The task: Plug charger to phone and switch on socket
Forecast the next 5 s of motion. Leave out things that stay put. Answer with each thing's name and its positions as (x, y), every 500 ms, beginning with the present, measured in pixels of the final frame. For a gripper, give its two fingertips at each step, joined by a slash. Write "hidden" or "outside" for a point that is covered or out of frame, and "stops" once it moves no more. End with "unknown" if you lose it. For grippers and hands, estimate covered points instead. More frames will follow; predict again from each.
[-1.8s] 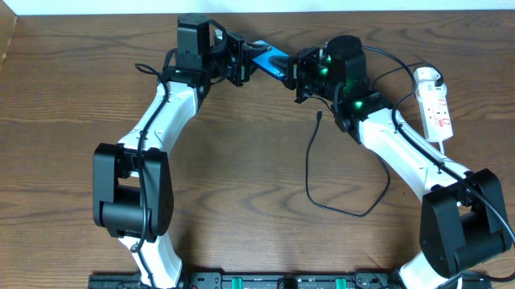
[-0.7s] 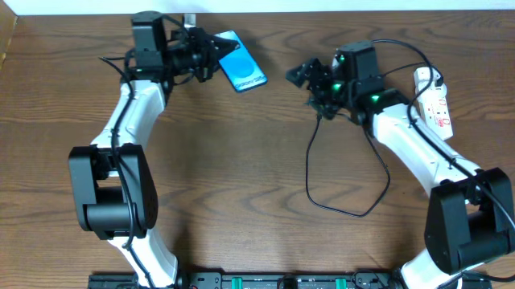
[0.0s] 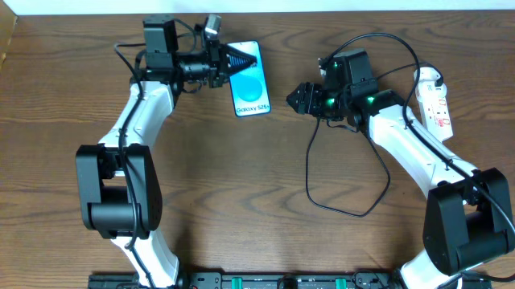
blue-screen smartphone: (248, 79) (238, 76) (228, 73) (228, 73) (228, 73) (228, 73) (228, 73) (227, 69) (224, 51) (224, 46) (224, 46)
black charging cable: (362, 146) (362, 146) (362, 146) (362, 146) (362, 146) (360, 146) (359, 137) (354, 131) (340, 136) (334, 135) (331, 134)
robot's left gripper: (255, 61)/(255, 60) (242, 58)/(242, 57) (230, 55)/(231, 54) (230, 55)/(231, 54) (230, 55)/(231, 54) (230, 55)/(231, 54) (230, 55)/(231, 54) (230, 55)/(231, 54) (226, 31)/(226, 30) (224, 23)/(224, 22) (225, 25)/(225, 25)
robot's right gripper: (289, 99)/(308, 104) (310, 106)/(328, 110) (316, 104)/(330, 107) (312, 119)/(325, 122) (310, 125)/(321, 128) (313, 122)/(313, 122) (306, 116)/(306, 116) (309, 88)/(309, 88) (266, 107)/(266, 107) (253, 111)/(253, 111) (251, 107)/(251, 107)

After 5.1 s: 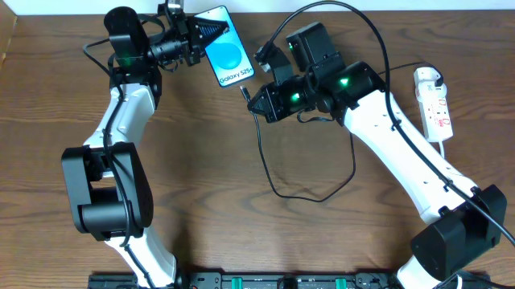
blue-screen smartphone: (224, 47) (225, 48) (227, 49) (229, 49) (229, 49) (228, 49) (227, 48) (226, 47) (227, 51) (230, 62) (240, 89)
black charging cable: (331, 133) (331, 133) (330, 133) (330, 133) (330, 133) (330, 133) (329, 132) (328, 132) (329, 134) (330, 137) (337, 148)
robot's left gripper: (226, 26)/(226, 25) (228, 28)/(228, 27) (232, 28)/(232, 28) (232, 28)/(232, 28) (232, 28)/(232, 28) (231, 28)/(231, 27) (230, 27)/(230, 27) (230, 27)/(230, 27) (231, 30)/(231, 30) (232, 42)/(232, 41) (238, 73)/(238, 72)
robot's right gripper: (250, 107)/(250, 107) (250, 107)/(250, 107) (250, 107)/(250, 107) (248, 109)/(248, 109) (250, 107)/(250, 107) (249, 105)/(249, 105) (247, 103)/(247, 103) (246, 101)/(246, 101) (248, 108)/(251, 107) (264, 98)/(277, 97) (288, 91)/(306, 91)

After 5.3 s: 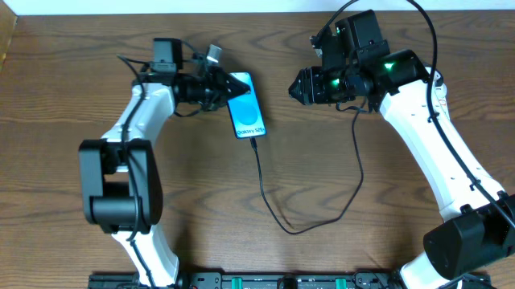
blue-screen smartphone: (245, 105) (250, 120) (248, 126) (247, 131) (244, 131) (240, 130) (240, 128) stops
robot's left gripper: (250, 91)/(250, 90) (254, 107)/(255, 107) (251, 115)/(252, 115) (249, 117)/(254, 113) (241, 118)/(251, 110) (229, 118)/(242, 110) (221, 118)/(238, 109) (203, 122)/(221, 114) (172, 79)/(200, 70) (162, 78)/(202, 66) (162, 79)/(202, 67)
robot's right gripper: (291, 91)/(310, 91) (295, 95)/(313, 95) (295, 95)/(314, 95) (296, 96)/(314, 95) (296, 96)/(314, 95) (296, 96)/(315, 95) (298, 98)/(317, 97) (298, 98)/(317, 98) (329, 87)/(338, 88) (409, 69)/(409, 69) (456, 76)/(456, 76)

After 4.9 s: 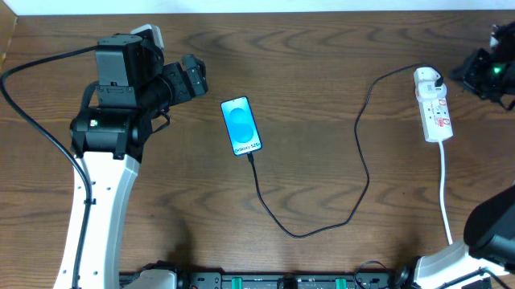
robot's right gripper: (452, 72)/(452, 72) (447, 90)/(447, 90) (457, 97)/(457, 97) (452, 95)/(452, 95) (449, 94)/(449, 94) (444, 97)/(444, 97) (443, 98)/(443, 98) (443, 99)/(443, 99) (443, 99)/(443, 99) (443, 100)/(443, 100) (441, 103)/(441, 103)

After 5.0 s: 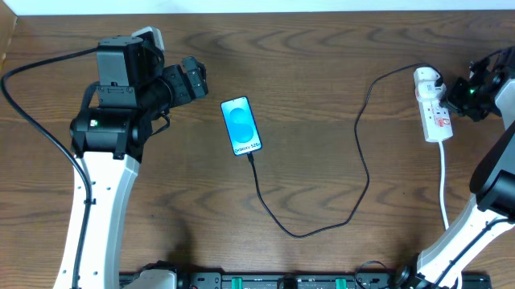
robot's right gripper: (441, 103)/(441, 103) (446, 100)/(446, 100) outside (430, 71)/(435, 72) (362, 95)/(405, 92) (369, 86)/(414, 83) (380, 68)/(429, 62) (389, 116)/(438, 111) (382, 153)/(428, 149) (378, 163)/(422, 158) (378, 163)/(422, 158)

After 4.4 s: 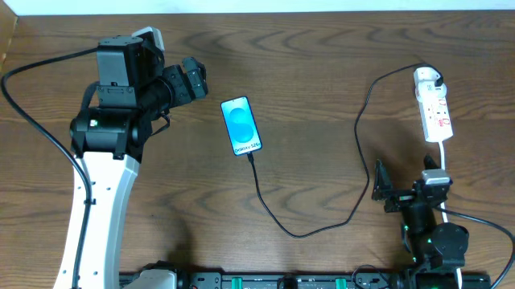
robot's left gripper: (162, 82)/(202, 69) (162, 82)/(202, 69) (162, 82)/(202, 69) (158, 82)/(198, 70) (143, 86)/(187, 76) (146, 118)/(190, 116) (151, 150)/(194, 152) (154, 162)/(195, 163) stops

